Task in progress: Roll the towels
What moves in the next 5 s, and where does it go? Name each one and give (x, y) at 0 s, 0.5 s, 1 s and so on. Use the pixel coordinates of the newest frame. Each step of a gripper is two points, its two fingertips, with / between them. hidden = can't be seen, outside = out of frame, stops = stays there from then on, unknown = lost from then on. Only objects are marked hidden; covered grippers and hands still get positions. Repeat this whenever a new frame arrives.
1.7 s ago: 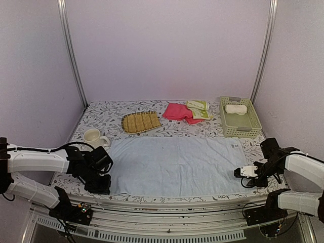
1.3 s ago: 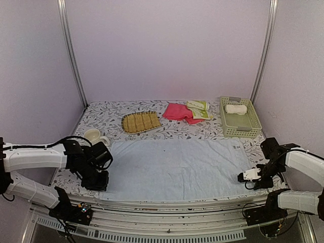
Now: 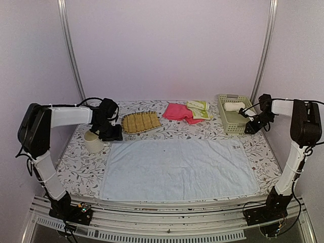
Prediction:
light blue towel: (178, 170) (178, 170) (178, 170) (178, 170) (178, 170) (178, 170) (178, 169) (178, 168) (179, 163) stops
robot's left gripper: (113, 140)/(122, 139) (113, 140)/(121, 139) (111, 141)/(117, 140) (113, 143)/(117, 143) (114, 143)/(116, 143) (115, 143)/(115, 143) (115, 144)/(115, 144) (114, 136)/(114, 136) (112, 129)/(112, 129) (109, 125)/(109, 125) (110, 133)/(110, 133)
robot's right gripper: (245, 132)/(247, 130) (241, 132)/(244, 131) (240, 134)/(242, 133) (239, 136)/(241, 135) (237, 138)/(240, 137) (237, 139)/(240, 138) (239, 138)/(240, 138) (243, 131)/(244, 131) (245, 127)/(245, 127) (245, 122)/(245, 122) (246, 130)/(246, 130)

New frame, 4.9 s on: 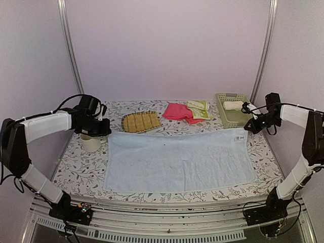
light blue towel: (180, 162) (180, 166) (181, 170) stops
robot's left gripper: (110, 132)/(110, 132) (109, 143)/(109, 143) (105, 154)/(105, 154) (102, 162)/(102, 162) (101, 169)/(101, 169) (102, 174)/(102, 174) (102, 179)/(102, 179) (98, 175)/(103, 175) (101, 161)/(109, 160) (107, 165)/(110, 165) (107, 156)/(107, 156)
robot's right gripper: (245, 127)/(246, 127) (249, 137)/(249, 137) (258, 148)/(258, 148) (259, 155)/(260, 155) (257, 167)/(257, 167) (257, 173)/(257, 173) (257, 176)/(257, 176) (258, 179)/(260, 172) (254, 155)/(258, 149) (249, 164)/(252, 160) (248, 171)/(251, 167)

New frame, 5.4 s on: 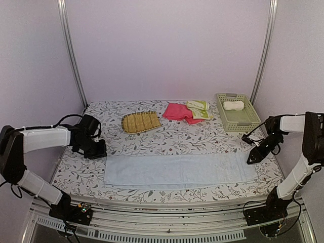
light blue towel: (181, 171) (182, 170) (183, 169) (185, 166) (186, 165) (186, 165) (186, 165) (190, 164) (194, 162) (203, 158) (210, 155)
robot's left gripper: (103, 156)/(106, 155) (119, 159)/(121, 159) (123, 173)/(125, 173) (131, 171)/(134, 171) (141, 150)/(145, 151) (147, 161)/(150, 162) (151, 168)/(154, 169) (151, 167)/(153, 169) (148, 169)/(151, 170) (135, 168)/(138, 169) (131, 168)/(135, 169)
robot's right gripper: (248, 162)/(252, 159) (246, 154)/(249, 153) (245, 153)/(248, 151) (244, 140)/(248, 139) (253, 136)/(257, 134) (252, 149)/(256, 147) (251, 152)/(256, 150) (253, 150)/(256, 149) (258, 148)/(259, 148) (261, 125)/(261, 125) (270, 119)/(270, 118)

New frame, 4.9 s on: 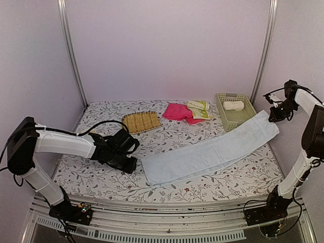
light blue towel: (211, 154) (204, 157) (198, 159) (192, 160) (187, 160) (185, 160) (184, 162) stops
robot's left gripper: (132, 167)/(135, 168) (131, 166)/(134, 167) (132, 167)/(135, 168) (138, 168)/(141, 168) (139, 172)/(142, 172) (141, 172)/(143, 172) (141, 172)/(144, 172) (142, 172)/(145, 172) (142, 172)/(145, 172) (139, 158)/(142, 158) (150, 129)/(157, 131)
robot's right gripper: (270, 120)/(270, 120) (241, 129)/(241, 129) (214, 147)/(215, 146) (195, 150)/(195, 150) (176, 152)/(176, 151) (166, 157)/(167, 157) (161, 163)/(162, 163) (155, 164)/(155, 164) (152, 166)/(156, 167) (165, 133)/(169, 131) (201, 94)/(209, 84)

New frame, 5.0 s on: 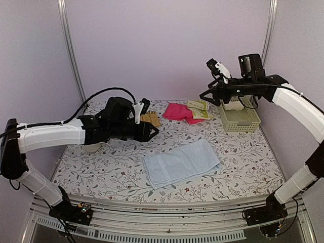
light blue towel: (182, 163) (183, 163) (183, 163) (182, 160) (180, 156) (172, 147) (167, 142) (164, 140) (163, 139) (159, 130) (153, 117)
robot's left gripper: (152, 131)/(158, 132) (148, 152)/(156, 152) (140, 174)/(149, 170) (154, 173)/(157, 172) (162, 137)/(162, 137) (163, 115)/(163, 115) (157, 123)/(157, 123) (155, 124)/(155, 124) (153, 126)/(153, 126) (153, 125)/(153, 125) (152, 93)/(152, 93)
robot's right gripper: (200, 97)/(208, 88) (199, 134)/(204, 128) (205, 160)/(210, 155) (205, 161)/(209, 156) (224, 125)/(228, 122) (232, 126)/(237, 123) (227, 127)/(231, 124) (193, 121)/(193, 112) (169, 125)/(169, 115) (165, 133)/(164, 125) (204, 107)/(203, 98)

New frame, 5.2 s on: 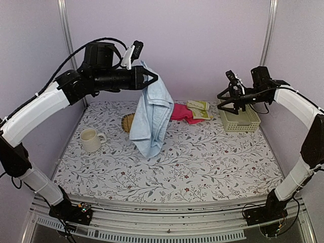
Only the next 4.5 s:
light blue towel: (151, 112) (166, 127) (182, 152) (183, 158) (180, 157) (180, 151) (180, 143) (185, 130) (202, 128) (201, 131)
robot's left gripper: (157, 79)/(157, 79) (205, 98)/(205, 98) (162, 134)/(164, 133) (150, 141)/(157, 139) (137, 136)/(147, 134) (145, 139)/(153, 137) (150, 138)/(151, 138) (139, 119)/(143, 118) (138, 113)/(146, 114) (194, 123)/(204, 130)
robot's right gripper: (217, 108)/(217, 98) (235, 116)/(238, 106) (234, 117)/(236, 109) (227, 137)/(232, 134) (219, 153)/(225, 152) (212, 153)/(217, 154) (212, 154)/(213, 154) (216, 108)/(216, 108) (214, 89)/(214, 89) (213, 92)/(213, 92)

